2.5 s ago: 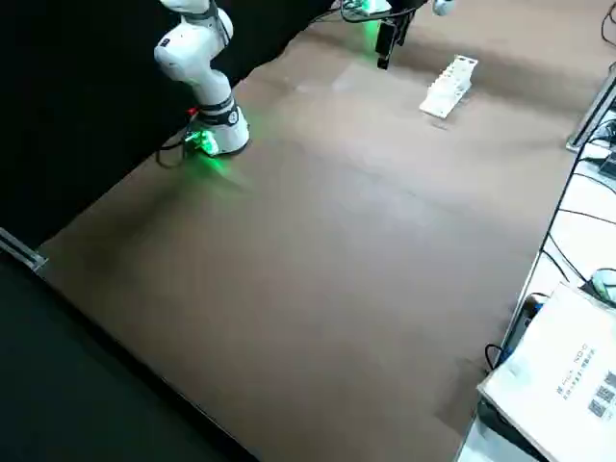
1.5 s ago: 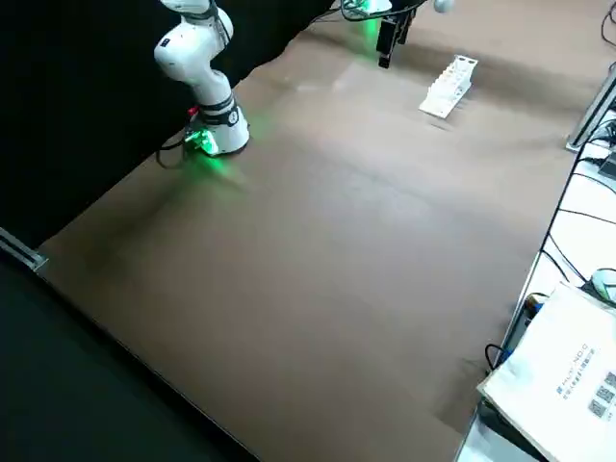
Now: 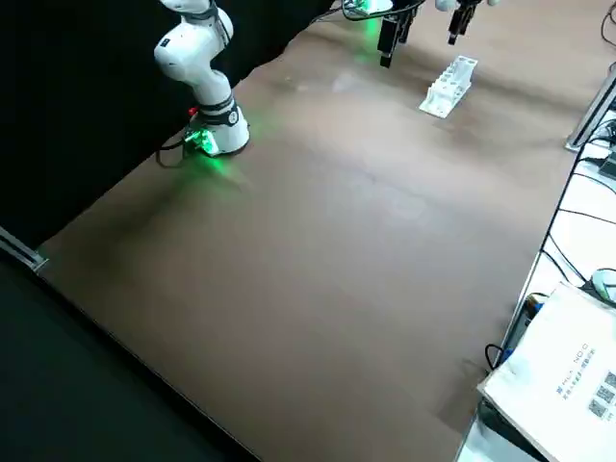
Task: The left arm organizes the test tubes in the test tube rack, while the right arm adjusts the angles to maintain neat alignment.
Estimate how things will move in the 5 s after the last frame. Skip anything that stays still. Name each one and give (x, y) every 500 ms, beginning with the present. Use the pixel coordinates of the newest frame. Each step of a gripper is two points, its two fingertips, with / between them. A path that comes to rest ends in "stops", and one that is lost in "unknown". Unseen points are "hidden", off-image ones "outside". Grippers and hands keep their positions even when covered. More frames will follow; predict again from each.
left gripper: (385, 66)/(402, 42) (384, 66)/(401, 42) (384, 66)/(401, 42) (384, 66)/(401, 42) (384, 66)/(401, 42) (384, 67)/(401, 43) (383, 67)/(400, 43) (382, 67)/(400, 43) (385, 64)/(402, 40) (388, 60)/(405, 35) (391, 56)/(409, 30)
right gripper: (451, 43)/(461, 34) (448, 56)/(457, 46) (447, 60)/(455, 51) (447, 63)/(454, 55) stops

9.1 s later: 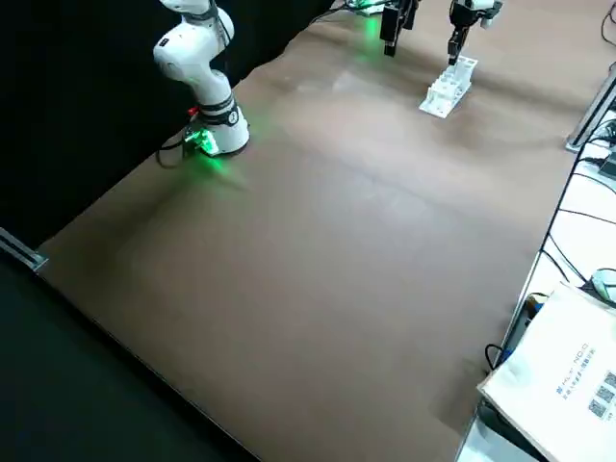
clear test tube: (451, 74) (452, 73) (452, 72) (454, 66) (455, 59) (455, 53) (455, 47) (455, 41) (457, 38) (461, 38) (465, 38)
right gripper: (451, 64)/(453, 62) (452, 64)/(454, 61) (453, 63)/(454, 61) (455, 56)/(456, 54) (456, 49)/(457, 47) (456, 43)/(457, 41) (456, 37)/(457, 35) (456, 32)/(457, 30) (458, 29)/(459, 27) (462, 28)/(463, 26) (466, 28)/(467, 26)

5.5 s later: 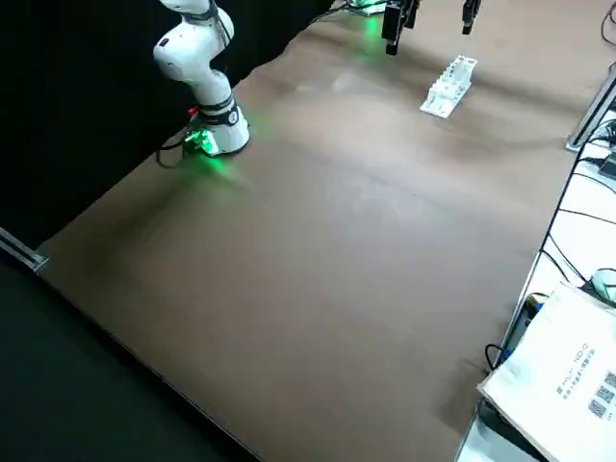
clear test tube: (465, 43) (465, 45) (464, 49) (464, 53) (463, 56) (463, 58) (462, 63) (461, 68) (460, 74) stops
left gripper: (391, 54)/(409, 27) (391, 54)/(409, 27) (391, 54)/(409, 27) (391, 54)/(409, 27) (391, 54)/(409, 27) (392, 54)/(409, 27) (395, 51)/(412, 24) (402, 46)/(418, 20) (409, 41)/(423, 15) (420, 38)/(432, 11) (432, 35)/(441, 8)
right gripper: (466, 34)/(467, 32) (466, 36)/(467, 34) (465, 40)/(466, 38) (465, 44)/(466, 41) (464, 46)/(466, 44) (464, 49)/(466, 46) outside outside outside outside outside

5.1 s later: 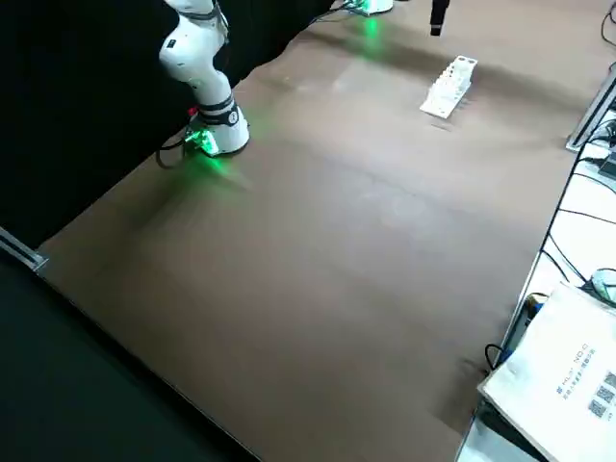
left gripper: (435, 35)/(444, 7) (434, 31)/(451, 10) (434, 28)/(459, 13) (434, 25)/(466, 16) (443, 27)/(476, 23) (445, 36)/(475, 33) (447, 45)/(474, 42) (449, 53)/(474, 51) (450, 57)/(474, 57) (452, 62)/(474, 63) (453, 66)/(473, 67)

